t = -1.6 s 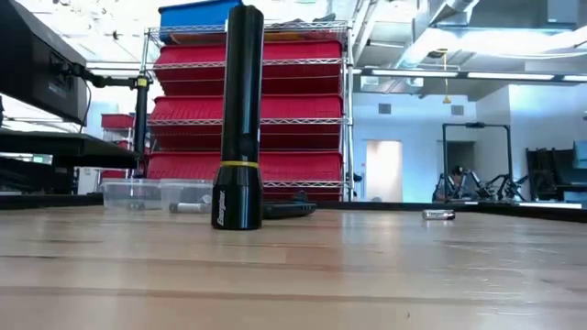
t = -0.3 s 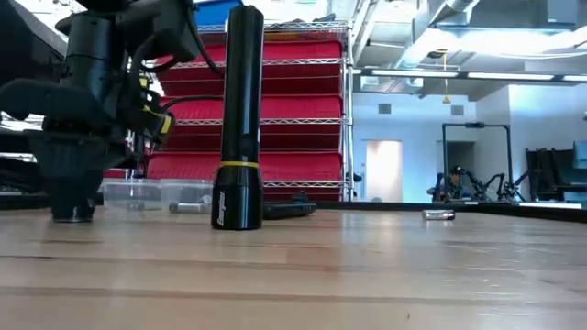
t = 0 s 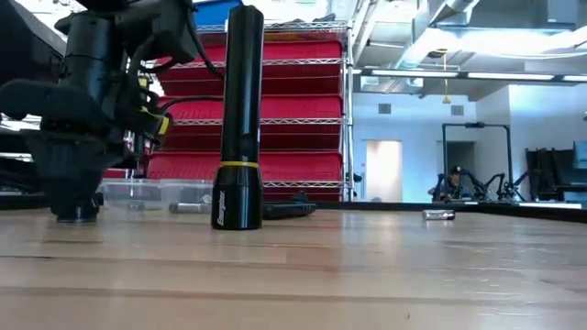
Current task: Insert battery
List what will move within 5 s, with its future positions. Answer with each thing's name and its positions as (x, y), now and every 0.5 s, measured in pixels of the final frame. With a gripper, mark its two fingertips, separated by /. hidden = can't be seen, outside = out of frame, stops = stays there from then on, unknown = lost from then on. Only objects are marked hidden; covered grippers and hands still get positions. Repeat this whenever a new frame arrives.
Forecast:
black flashlight tail cap: (76, 211) (78, 210) (80, 210) (83, 210) (85, 210) (85, 210) (85, 210) (83, 209) (130, 112) hidden hidden
left gripper: (62, 217)/(94, 213) (65, 218)/(94, 214) (67, 220)/(95, 215) (73, 218)/(97, 214) (78, 216)/(99, 213) (77, 218)/(99, 214) (75, 218)/(98, 214) (74, 218)/(96, 214) (120, 121)/(140, 122) outside outside
right gripper: outside outside outside outside outside outside outside outside outside (360, 13)/(355, 61) (272, 73)/(276, 105)

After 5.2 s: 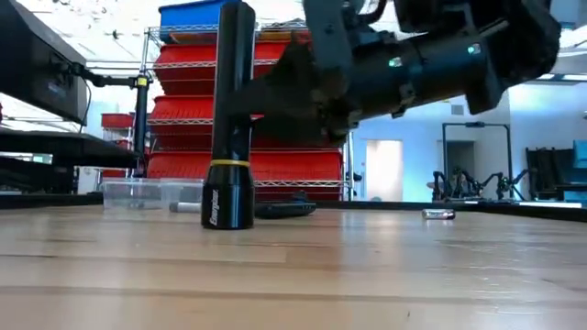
black flashlight: (232, 118) (232, 119) (233, 122) (248, 120) (321, 56) (384, 16) (404, 16) (415, 18) (415, 20) (411, 20) (398, 22)
right gripper: (224, 106)/(233, 128) (206, 135)/(217, 144) (197, 148)/(208, 151) (220, 150)/(230, 153) outside outside outside outside outside outside outside

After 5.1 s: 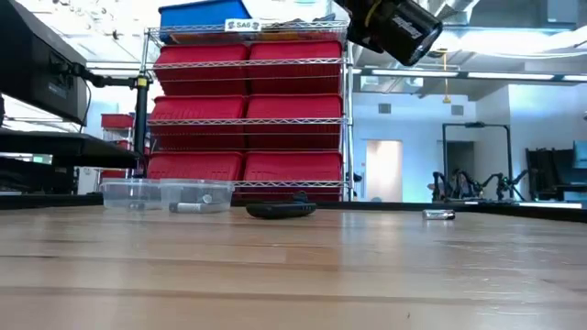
black flashlight: (394, 22) (397, 20) (403, 13) (415, 8) hidden hidden hidden hidden hidden hidden hidden

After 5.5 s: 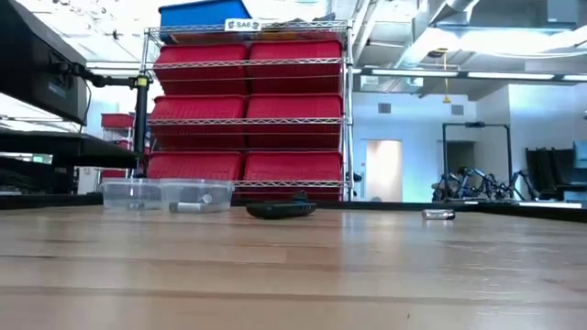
black flashlight: hidden hidden hidden hidden hidden hidden (298, 21) (299, 22) (299, 22) (300, 22) (312, 25)
right gripper: outside outside outside outside outside outside (260, 1)/(256, 20) (259, 2)/(256, 22) (259, 3)/(256, 24) (259, 3)/(257, 24) (272, 9)/(270, 32)

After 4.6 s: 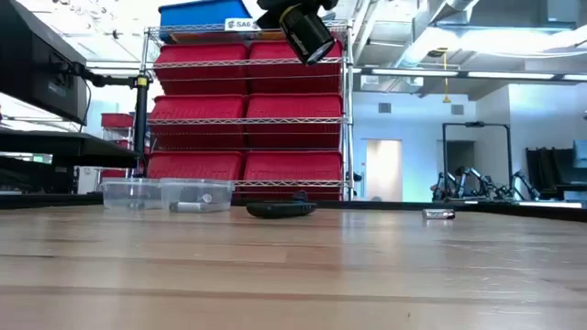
black flashlight: (300, 22) (316, 26) (336, 25) (358, 13) (382, 4) hidden hidden hidden hidden (296, 13) (282, 14)
right gripper: (260, 3)/(257, 24) (275, 11)/(273, 34) (297, 9)/(287, 35) (311, 1)/(302, 20) outside outside outside outside outside outside outside

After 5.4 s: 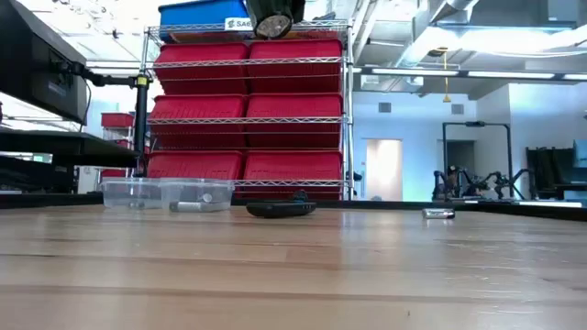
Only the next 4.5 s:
black flashlight: (270, 15) (282, 19) (297, 25) (302, 27) (307, 28) hidden hidden hidden hidden hidden
right gripper: outside (252, 1)/(244, 16) (254, 8)/(254, 28) (256, 12)/(259, 33) (261, 14)/(263, 37) outside outside outside outside outside

